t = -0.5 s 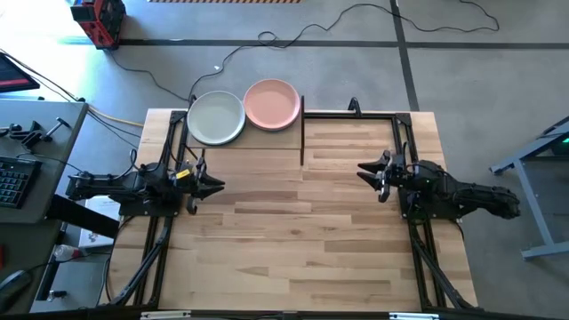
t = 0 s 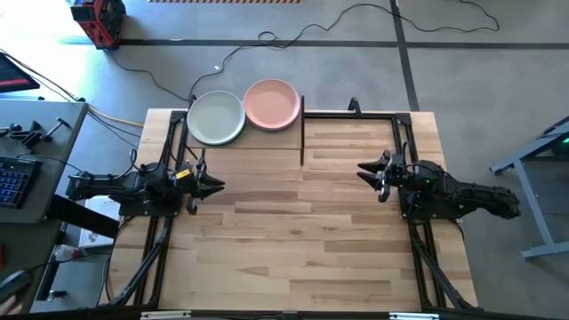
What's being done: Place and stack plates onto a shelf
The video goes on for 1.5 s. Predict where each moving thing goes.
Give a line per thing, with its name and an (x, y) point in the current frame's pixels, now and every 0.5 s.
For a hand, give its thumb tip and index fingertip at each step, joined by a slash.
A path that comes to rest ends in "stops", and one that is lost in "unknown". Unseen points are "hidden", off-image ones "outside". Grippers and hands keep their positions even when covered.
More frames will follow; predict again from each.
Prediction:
human hand: (1, 305)/(14, 297) (3, 276)/(18, 269) (3, 284)/(17, 275) (3, 284)/(17, 275)

